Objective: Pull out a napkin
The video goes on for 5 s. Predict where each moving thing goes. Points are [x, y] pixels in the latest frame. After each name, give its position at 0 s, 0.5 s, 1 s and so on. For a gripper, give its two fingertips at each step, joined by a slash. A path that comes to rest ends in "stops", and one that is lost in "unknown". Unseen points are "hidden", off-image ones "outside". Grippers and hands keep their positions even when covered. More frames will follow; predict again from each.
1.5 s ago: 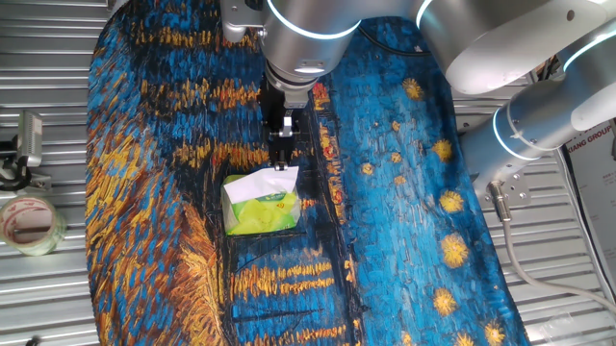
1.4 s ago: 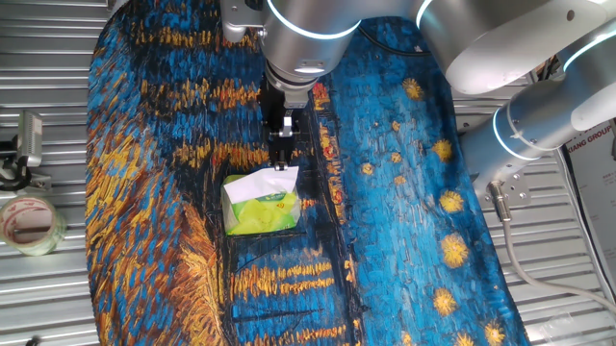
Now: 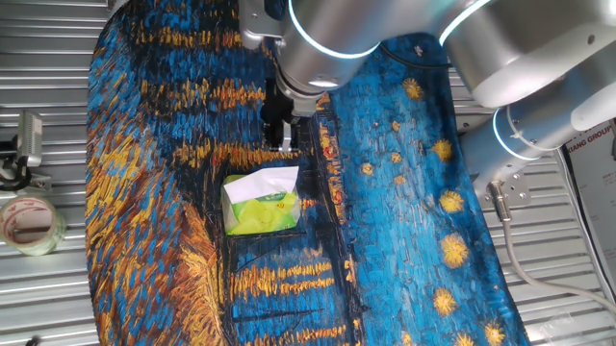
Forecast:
gripper: [268, 138]/[268, 138] [268, 139]/[268, 139] [269, 143]/[268, 134] [266, 151]/[266, 140] [263, 158]/[262, 148] stops

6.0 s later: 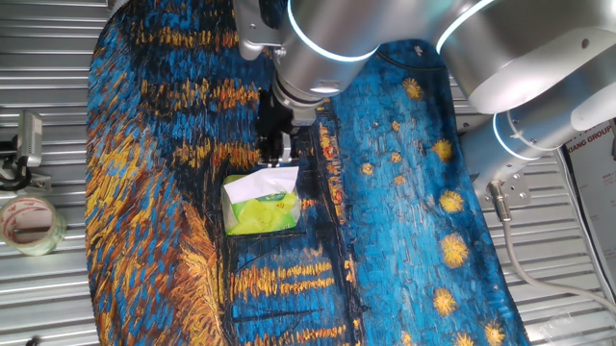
gripper: [263, 159]/[261, 149] [263, 159]/[261, 149] [263, 159]/[262, 148] [262, 159]/[262, 149] [263, 159]/[262, 149] [269, 165]/[268, 155] [268, 174]/[268, 163] [269, 175]/[268, 165] [268, 175]/[267, 165] [269, 187]/[266, 156] [268, 189]/[265, 158]

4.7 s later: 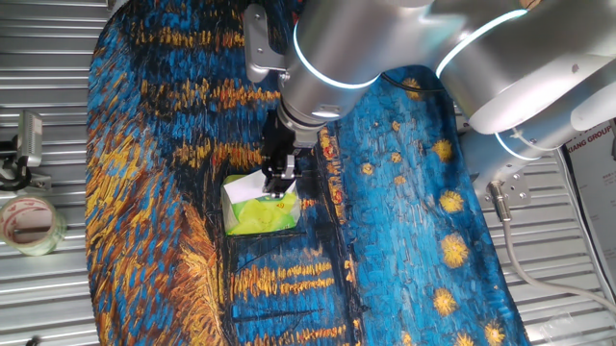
gripper: [267, 188]/[265, 157] [266, 191]/[264, 161] [265, 195]/[263, 165] [264, 192]/[262, 172] [264, 189]/[263, 174] [263, 187]/[263, 177] [263, 182]/[263, 181] [263, 182]/[263, 182] [265, 177]/[265, 177] stops

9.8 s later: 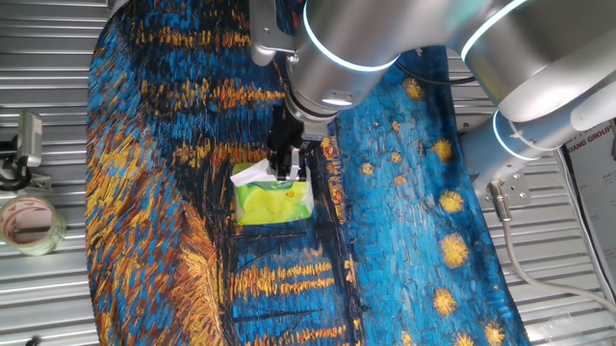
green tissue pack: [272, 193] [274, 189] [273, 188] [272, 178] [271, 167] [270, 157] [268, 150] [267, 142] [265, 143] stops
white napkin: [267, 169] [269, 166] [268, 165] [267, 154] [266, 144] [265, 134] [264, 127] [263, 119] [261, 118] stops
gripper: [273, 169]/[273, 169] [274, 167]/[274, 167] [275, 163]/[275, 163] [272, 153]/[272, 153] [271, 139]/[271, 139] [268, 125]/[268, 125] [267, 121]/[267, 121] [266, 119]/[266, 119] [264, 119]/[264, 119] stops

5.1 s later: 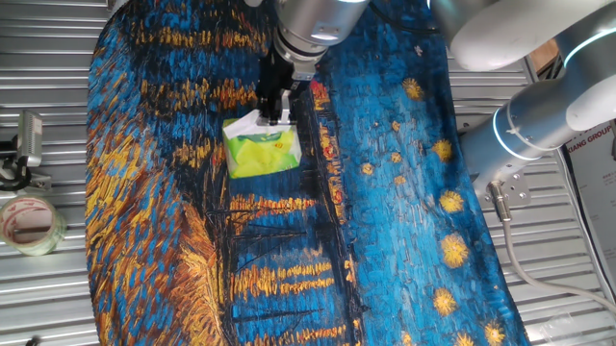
green tissue pack: [262, 146] [261, 150] [259, 152] [258, 154] [258, 155] [257, 157] [256, 158] [258, 157] [257, 158] [257, 158] [252, 160]
white napkin: [258, 123] [256, 126] [255, 129] [254, 130] stops
gripper: [262, 122]/[262, 122] [260, 124]/[260, 124] [259, 127]/[259, 127] [258, 128]/[258, 128] [257, 130]/[257, 130] [257, 131]/[257, 131] [256, 132]/[256, 132] stops

